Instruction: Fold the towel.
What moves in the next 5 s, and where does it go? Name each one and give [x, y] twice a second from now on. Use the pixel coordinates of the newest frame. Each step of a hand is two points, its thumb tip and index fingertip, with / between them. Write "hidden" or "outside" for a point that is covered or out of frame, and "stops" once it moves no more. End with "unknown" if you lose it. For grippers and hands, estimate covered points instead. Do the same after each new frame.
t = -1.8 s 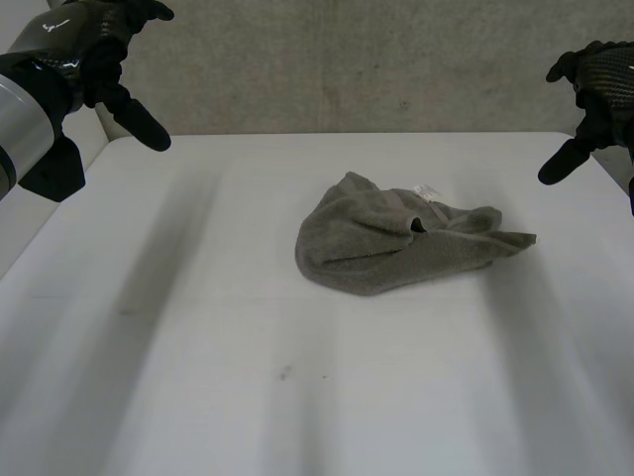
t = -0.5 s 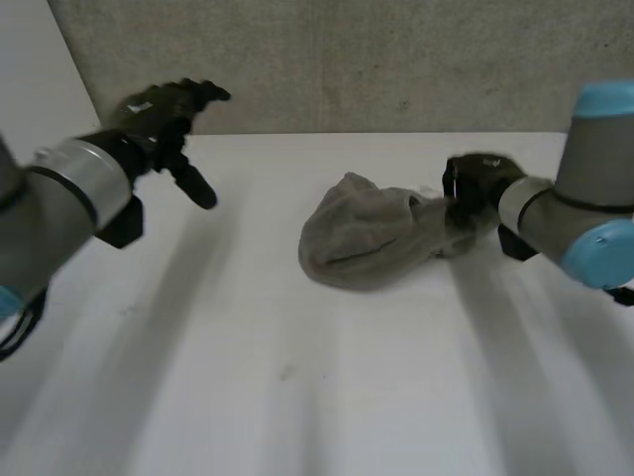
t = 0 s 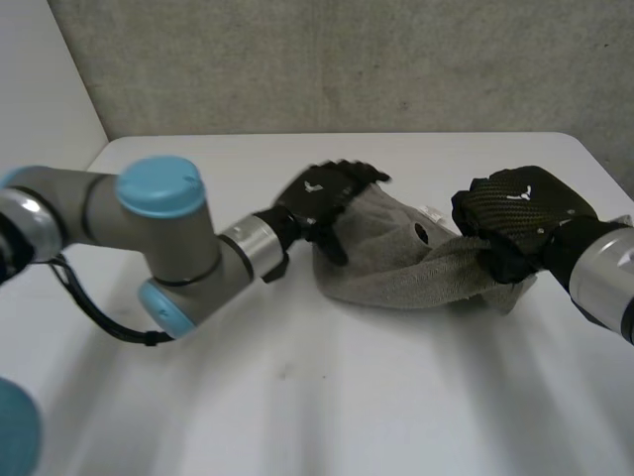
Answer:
gray towel: [410, 255] [421, 258] [355, 156] [349, 105] [344, 55] [341, 84] [340, 167] [338, 249] [338, 266] stops
left hand: [343, 261]/[386, 178] [388, 241]/[419, 206] [198, 117]/[206, 85] outside outside outside outside [287, 278]/[313, 241] [292, 273]/[318, 247] [299, 283]/[319, 269] [301, 300]/[311, 294]
right hand: [484, 261]/[465, 233] [489, 267]/[470, 241] [492, 105]/[481, 71] outside outside outside outside [471, 327]/[447, 299] [471, 327]/[447, 299] [469, 329]/[446, 301] [468, 332]/[445, 304]

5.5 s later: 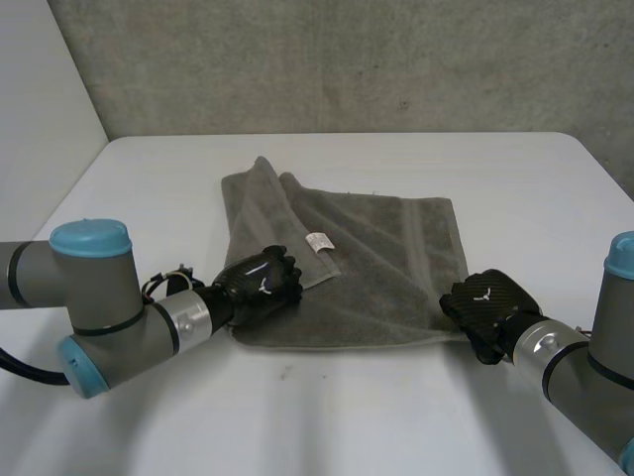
gray towel: [338, 268] [338, 268] [344, 254] [332, 241] [317, 222] [301, 202] [299, 233] [300, 246] [304, 232] [325, 265] [332, 255]
left hand: [291, 296]/[299, 289] [292, 298]/[300, 293] [248, 258]/[260, 242] [139, 183]/[151, 163] [126, 186]/[136, 166] [137, 208]/[145, 188] [170, 292]/[173, 238] [169, 322]/[202, 268] [170, 287]/[194, 254] [152, 241]/[168, 214] [140, 205]/[152, 179]
right hand: [468, 332]/[445, 304] [469, 332]/[446, 304] [477, 313]/[455, 285] [531, 208]/[508, 182] [504, 198]/[484, 174] [457, 212]/[440, 189] [444, 270]/[426, 245] [448, 281]/[429, 252] [469, 250]/[450, 218] [494, 210]/[469, 179] [504, 174]/[478, 142]

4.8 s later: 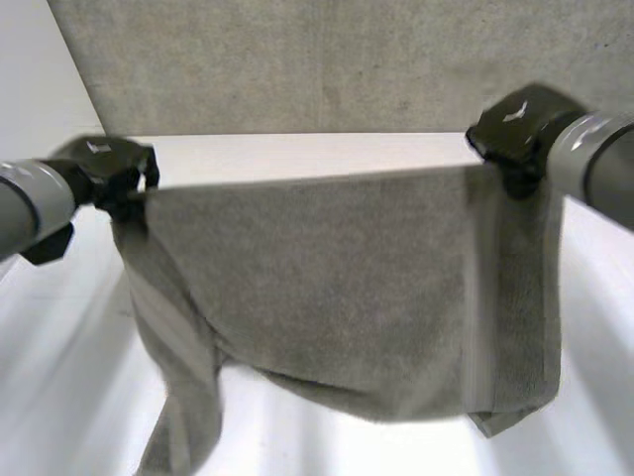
gray towel: [340, 294] [321, 197] [313, 166] [324, 230] [330, 260] [335, 290] [336, 292] [334, 276] [334, 273] [334, 272] [354, 274]
left hand: [139, 214]/[152, 188] [142, 190]/[153, 165] [151, 205]/[162, 179] [167, 280]/[183, 248] [151, 292]/[169, 259] [134, 305]/[155, 271] [147, 280]/[176, 235] [181, 228]/[219, 166] [176, 220]/[197, 124] [179, 275]/[189, 176] [184, 280]/[193, 180]
right hand: [509, 185]/[480, 155] [496, 158]/[475, 122] [495, 180]/[479, 143] [512, 277]/[495, 246] [527, 289]/[506, 262] [542, 301]/[518, 277] [534, 271]/[513, 240] [512, 212]/[497, 166] [518, 280]/[494, 203] [520, 338]/[496, 269] [552, 294]/[537, 253]

